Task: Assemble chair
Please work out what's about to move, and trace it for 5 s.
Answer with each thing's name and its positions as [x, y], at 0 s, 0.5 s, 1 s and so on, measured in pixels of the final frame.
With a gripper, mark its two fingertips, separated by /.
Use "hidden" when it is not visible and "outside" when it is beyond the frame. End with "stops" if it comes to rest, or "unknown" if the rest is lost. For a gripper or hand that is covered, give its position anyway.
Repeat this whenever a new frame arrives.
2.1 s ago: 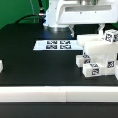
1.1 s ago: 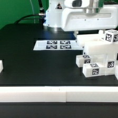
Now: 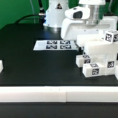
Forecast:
white cube nut with tags: [87, 52] [86, 52] [85, 48] [88, 37] [92, 27] [95, 24] [99, 22] [101, 23] [101, 25] [100, 27] [100, 28]
gripper: [80, 51]/[96, 50] [83, 51]/[90, 51] [81, 48]/[88, 47] [84, 35]/[92, 35] [88, 26]/[96, 25] [93, 22]/[101, 21] [93, 22]/[101, 21] [97, 22]/[105, 21] [97, 25]/[104, 24] [96, 27]/[104, 25] [96, 28]/[103, 27]

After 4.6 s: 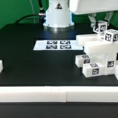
gripper: [96, 27]/[104, 26] [96, 28]/[103, 27] [96, 28]/[103, 27] [96, 28]/[104, 27] [96, 28]/[105, 28] [96, 28]/[106, 28] [92, 27]/[111, 28] [91, 28]/[112, 27] [92, 29]/[110, 26] [94, 29]/[107, 26] [96, 29]/[103, 27]

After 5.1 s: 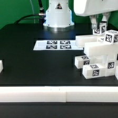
gripper: [97, 28]/[102, 27] [96, 28]/[103, 27] [95, 28]/[104, 27] [96, 28]/[105, 28] [96, 27]/[106, 28] [98, 27]/[106, 28] [95, 27]/[109, 28] [91, 28]/[112, 28] [92, 28]/[112, 28] [93, 29]/[111, 27] [98, 29]/[106, 28]

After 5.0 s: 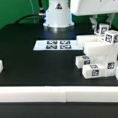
gripper: [98, 29]/[106, 28] [98, 28]/[106, 28] [97, 28]/[107, 28] [98, 28]/[107, 29] [99, 28]/[107, 29] [100, 28]/[107, 29] [97, 27]/[110, 30] [94, 28]/[113, 29] [92, 29]/[113, 29] [93, 30]/[112, 29] [98, 30]/[107, 29]

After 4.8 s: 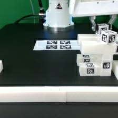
white cube nut with tags: [102, 29] [102, 29] [103, 29] [103, 29] [103, 29] [105, 29] [106, 29] [107, 29] stops
gripper: [97, 30]/[108, 29] [98, 30]/[107, 29] [98, 29]/[108, 30] [99, 29]/[108, 30] [100, 29]/[108, 30] [103, 29]/[108, 30] [105, 28]/[109, 30] [105, 28]/[110, 31] [101, 28]/[115, 31] [98, 29]/[117, 30] [97, 29]/[117, 29]

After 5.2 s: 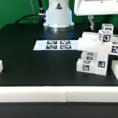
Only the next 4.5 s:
gripper: [96, 29]/[117, 28] [99, 29]/[112, 29] [101, 29]/[110, 29] [102, 29]/[111, 29] [103, 28]/[111, 29] [105, 28]/[111, 29] [102, 27]/[116, 30] [99, 28]/outside [98, 28]/outside [98, 29]/[117, 27]

